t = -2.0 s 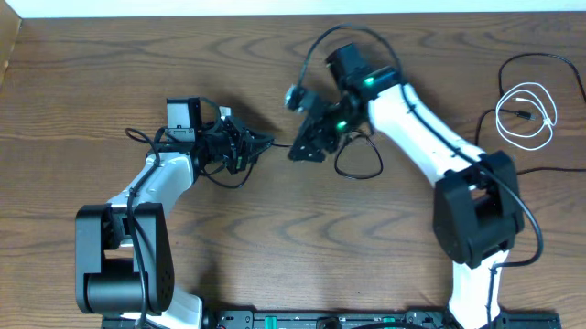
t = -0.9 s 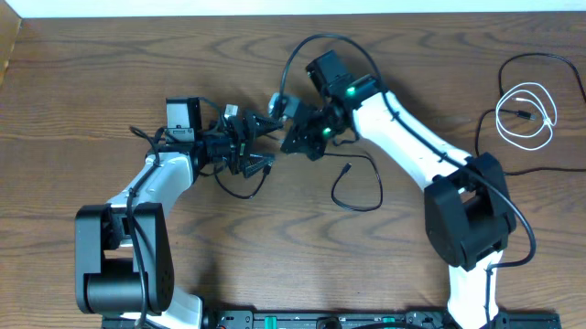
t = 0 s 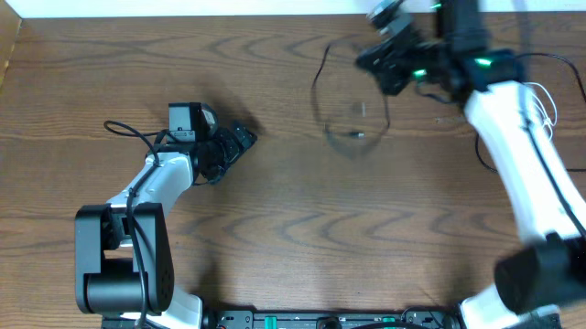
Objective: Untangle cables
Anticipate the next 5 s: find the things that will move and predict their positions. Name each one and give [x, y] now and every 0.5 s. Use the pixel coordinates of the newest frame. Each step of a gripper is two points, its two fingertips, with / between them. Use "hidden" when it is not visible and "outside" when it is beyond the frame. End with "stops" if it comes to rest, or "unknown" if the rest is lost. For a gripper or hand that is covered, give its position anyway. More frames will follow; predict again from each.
short black USB cable: [351, 91] [432, 90] [491, 133] [507, 135] [519, 137] stops
robot's right gripper: [362, 57]/[362, 57] [469, 32]/[469, 32] [509, 65]/[509, 65] [490, 67]/[541, 74] [461, 65]/[509, 70] [437, 74]/[482, 78] [378, 117]/[417, 114] [366, 130]/[404, 124] [367, 123]/[404, 117] stops

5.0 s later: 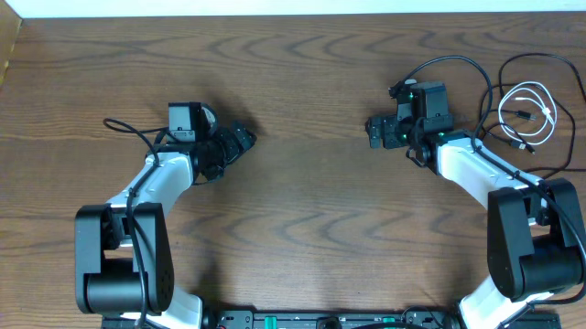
robot's right gripper: [367, 125]/[404, 119] [367, 125]/[404, 119] [367, 125]/[404, 119] [367, 125]/[404, 119] [367, 125]/[404, 119] [367, 125]/[404, 119] [371, 138]/[410, 133] [413, 123]/[467, 109] [431, 178]/[488, 162] [437, 186]/[496, 166] [431, 179]/[489, 158]

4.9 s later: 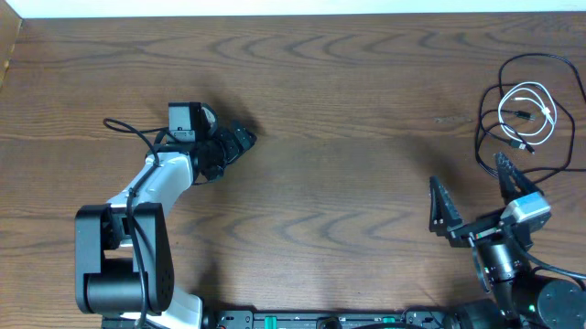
robot's left gripper: [228, 160]/[254, 137] [228, 160]/[254, 137] [228, 160]/[254, 137] [228, 160]/[254, 137] [228, 160]/[254, 137] [228, 160]/[254, 137] [228, 160]/[254, 137] [228, 160]/[254, 137] [226, 160]/[253, 137] [221, 156]/[252, 141] [217, 148]/[252, 145]
robot's right gripper: [433, 176]/[492, 155] [416, 187]/[467, 169] [402, 198]/[447, 182] stops

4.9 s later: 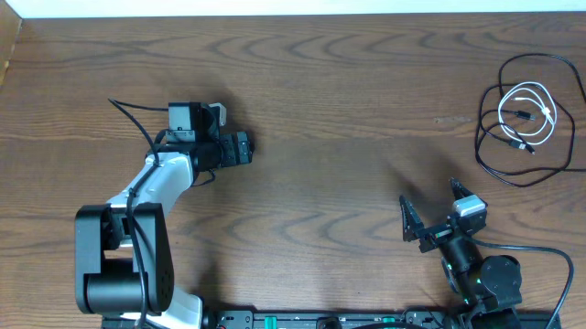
robot's left gripper: [218, 151]/[253, 146] [209, 136]/[247, 135] [202, 161]/[240, 161] [197, 191]/[236, 190] [193, 198]/[233, 196] [190, 202]/[230, 197] stops

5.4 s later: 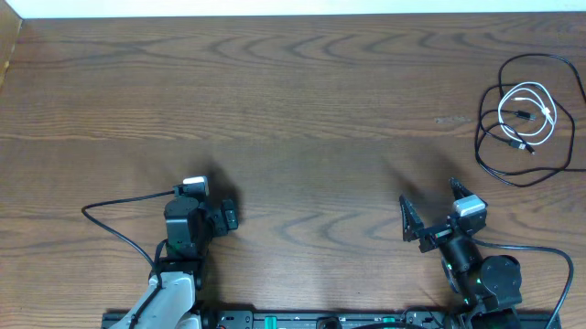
robot's left gripper: [191, 206]/[230, 202] [191, 206]/[230, 202] [191, 206]/[230, 202] [191, 206]/[230, 202] [191, 206]/[230, 202] [193, 210]/[232, 205] [188, 195]/[229, 190] [191, 201]/[231, 196] stops

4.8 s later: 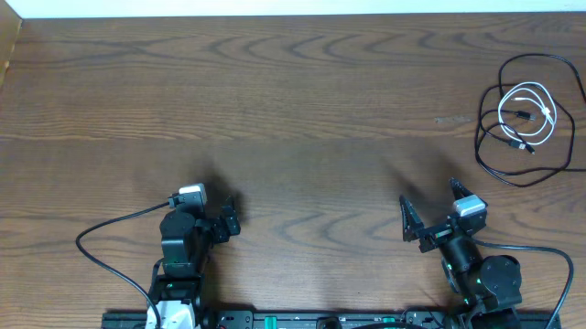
robot's left gripper: [192, 204]/[231, 200] [188, 200]/[228, 196] [174, 188]/[219, 186] stops

